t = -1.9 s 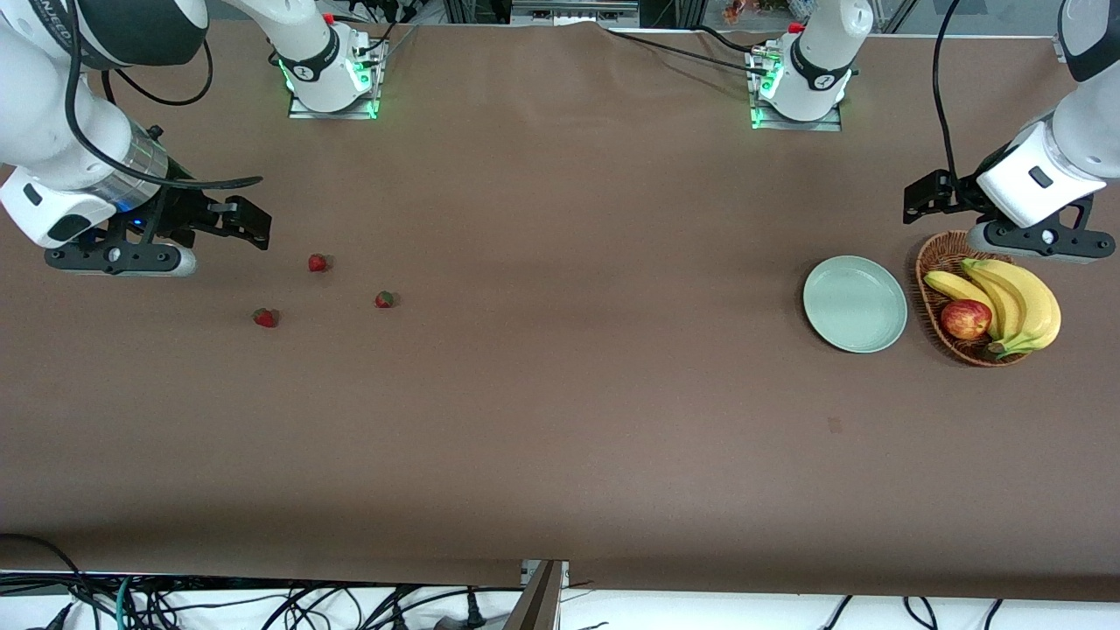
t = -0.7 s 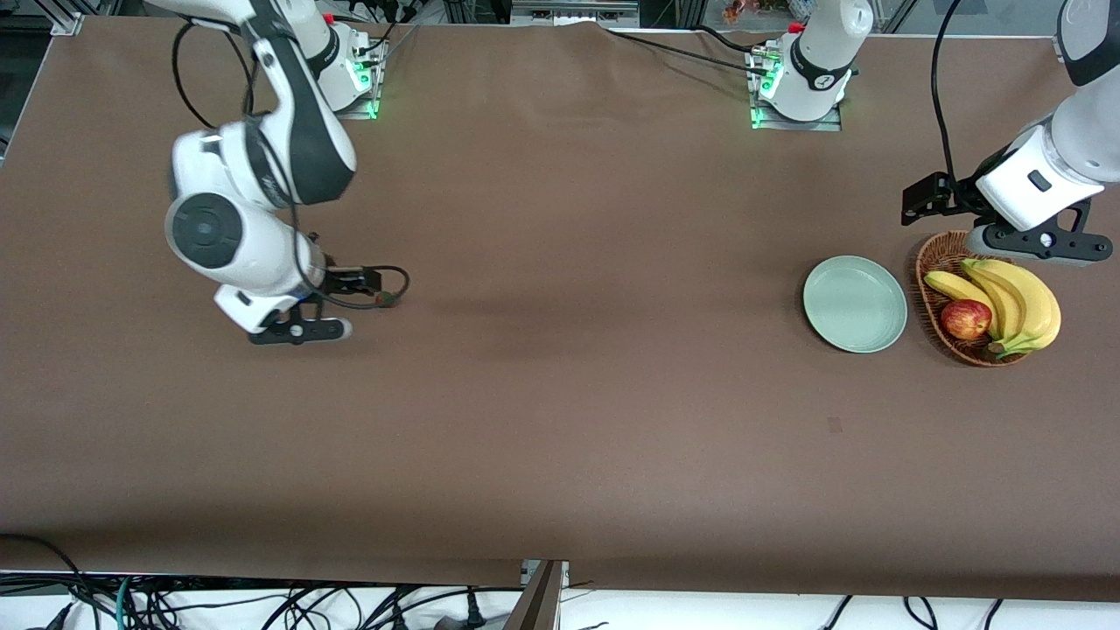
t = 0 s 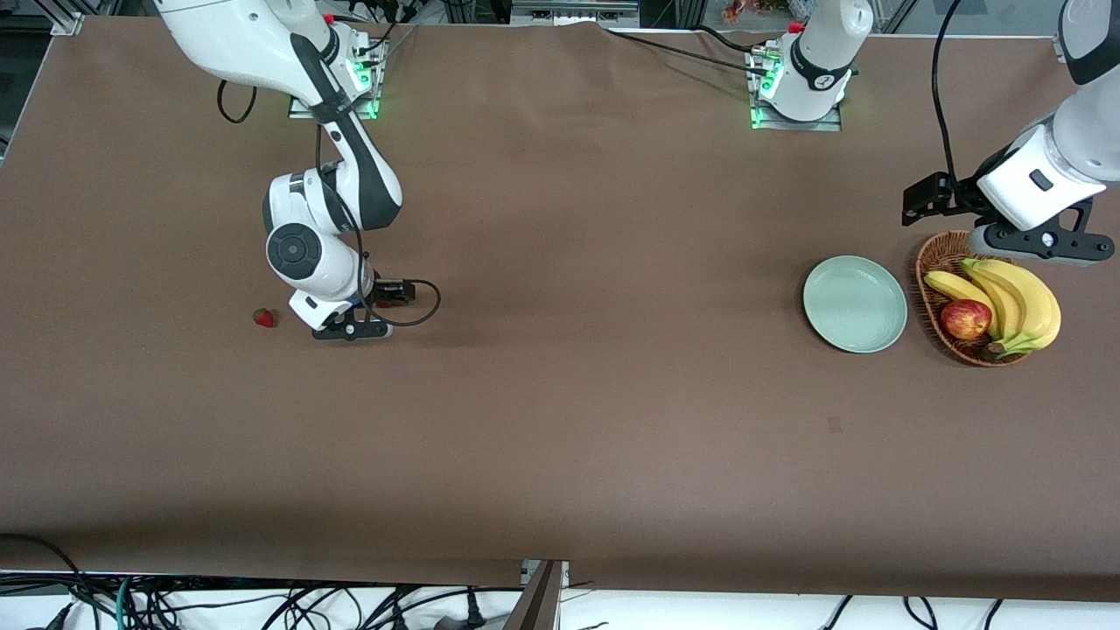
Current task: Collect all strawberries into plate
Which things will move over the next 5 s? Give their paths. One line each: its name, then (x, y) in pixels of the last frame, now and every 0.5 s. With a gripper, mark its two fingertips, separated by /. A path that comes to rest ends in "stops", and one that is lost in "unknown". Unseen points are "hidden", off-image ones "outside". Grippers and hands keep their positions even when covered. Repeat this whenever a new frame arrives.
red strawberry: hidden hidden hidden (459, 294) hidden hidden hidden (655, 270) hidden hidden hidden
robot's left gripper: (906, 219)/(972, 228) (906, 220)/(972, 226) (904, 220)/(970, 226) (904, 220)/(970, 226) (904, 221)/(970, 227) (898, 235)/(962, 240) (895, 250)/(957, 253) (843, 269)/(900, 272) (705, 275)/(755, 273) (653, 280)/(698, 275) (639, 277)/(682, 273)
robot's right gripper: (359, 302)/(402, 300) (368, 300)/(397, 299) (374, 302)/(390, 302) (429, 296)/(446, 297) (557, 280)/(573, 286) (658, 276)/(670, 284) (659, 270)/(684, 284) (586, 279)/(620, 296) (443, 284)/(483, 292) (315, 271)/(352, 269) (295, 262)/(329, 258)

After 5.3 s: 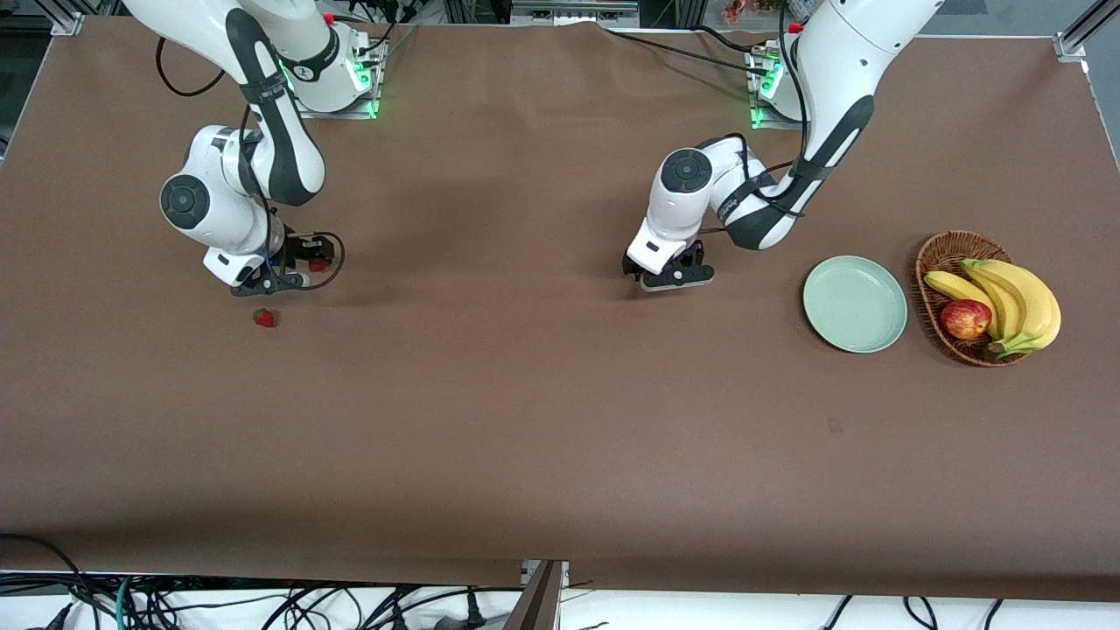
red strawberry: (319, 263) (316, 263) (314, 263) (358, 273) (414, 286) hidden hidden (665, 285) (665, 285) hidden hidden
robot's left gripper: (637, 276)/(677, 270) (645, 275)/(660, 272) (660, 289)/(675, 286) (757, 299)/(773, 297) (872, 294)/(888, 295) (868, 297)/(883, 298) (869, 298)/(906, 303) (860, 291)/(909, 297) (759, 284)/(807, 284) (663, 272)/(708, 268) (646, 289)/(688, 280)
robot's right gripper: (293, 264)/(326, 260) (295, 266)/(322, 262) (300, 265)/(318, 263) (307, 268)/(322, 266) (381, 289)/(398, 289) (551, 276)/(566, 282) (643, 277)/(655, 284) (619, 279)/(651, 298) (455, 292)/(502, 300) (277, 321)/(324, 313) (239, 320)/(282, 307)

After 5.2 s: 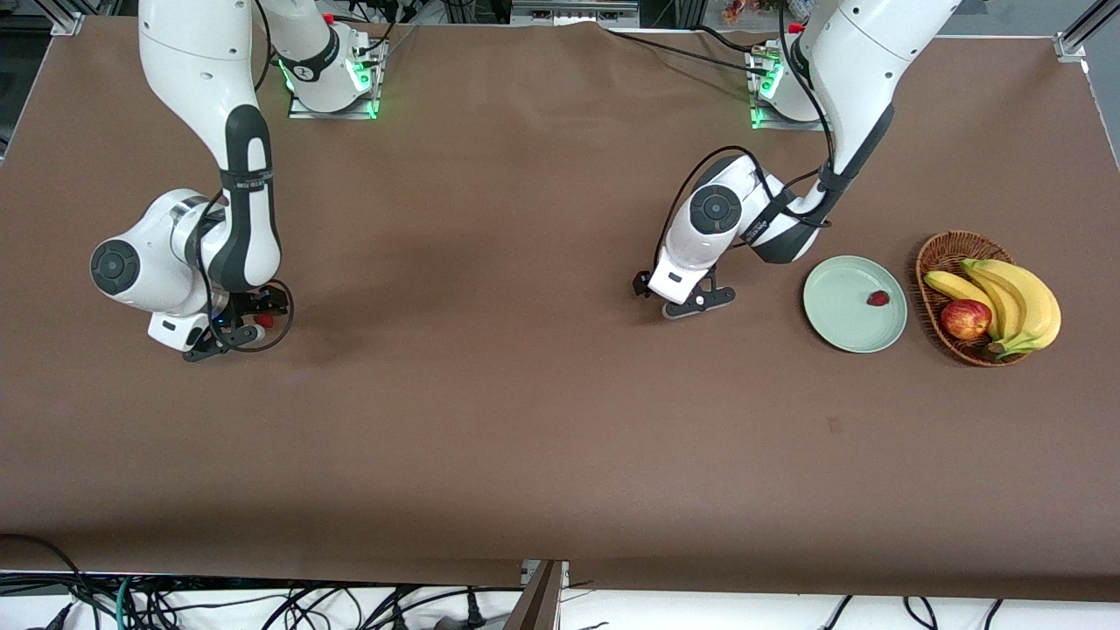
red strawberry: (264, 317) (268, 319) (283, 321) (319, 322) hidden (637, 283) (647, 286) (669, 287) (677, 296) (677, 296) hidden
robot's left gripper: (645, 291)/(684, 281) (652, 287)/(667, 283) (680, 296)/(697, 292) (826, 289)/(844, 289) (855, 298)/(872, 299) (844, 297)/(862, 299) (853, 293)/(901, 299) (847, 283)/(897, 288) (815, 281)/(864, 284) (730, 275)/(779, 273) (650, 281)/(694, 273)
robot's right gripper: (241, 323)/(281, 309) (248, 323)/(283, 310) (264, 320)/(278, 314) (332, 319)/(347, 316) (479, 287)/(496, 288) (596, 278)/(611, 282) (641, 283)/(655, 288) (651, 280)/(671, 289) (593, 278)/(637, 297) (446, 288)/(499, 302) (365, 285)/(421, 295)

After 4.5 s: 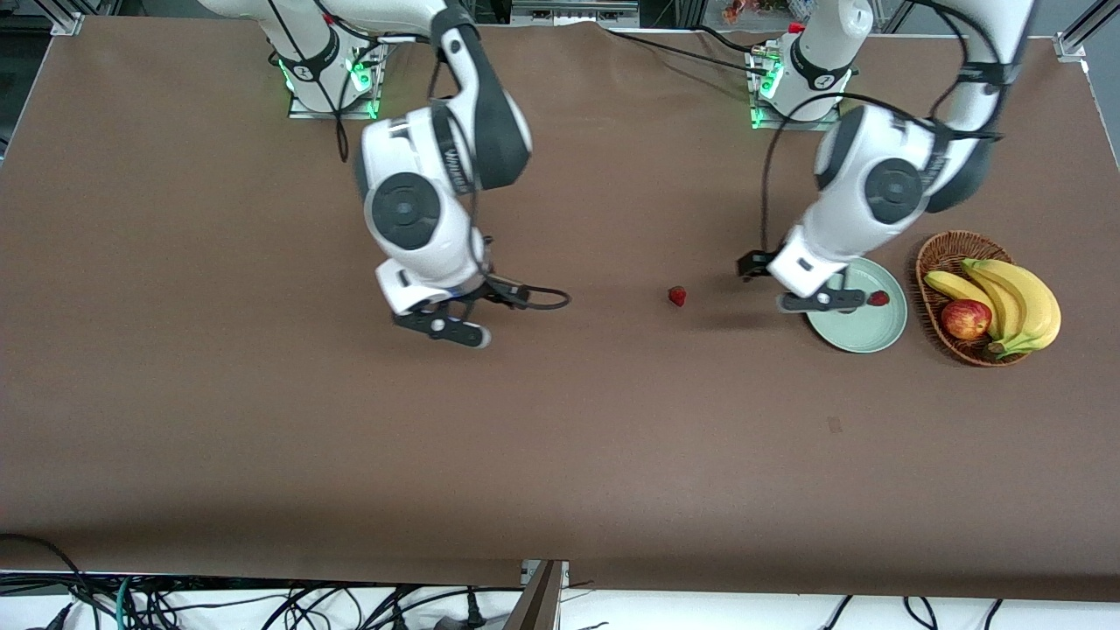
red strawberry: (677, 296) hidden hidden hidden hidden (854, 315) (840, 312) (821, 309) stops
robot's left gripper: (741, 276)/(790, 274) (650, 280)/(694, 272) (655, 291)/(697, 282) (666, 293)/(682, 289) (699, 309)/(715, 305) (832, 306)/(849, 306) (827, 302)/(843, 303) (821, 303)/(859, 306) (862, 274)/(915, 281) (892, 241)/(953, 248) (906, 224)/(970, 230)
robot's right gripper: (455, 288)/(508, 303) (370, 286)/(426, 295) (279, 261)/(339, 267) (203, 201)/(267, 204) (194, 182)/(258, 183) stops

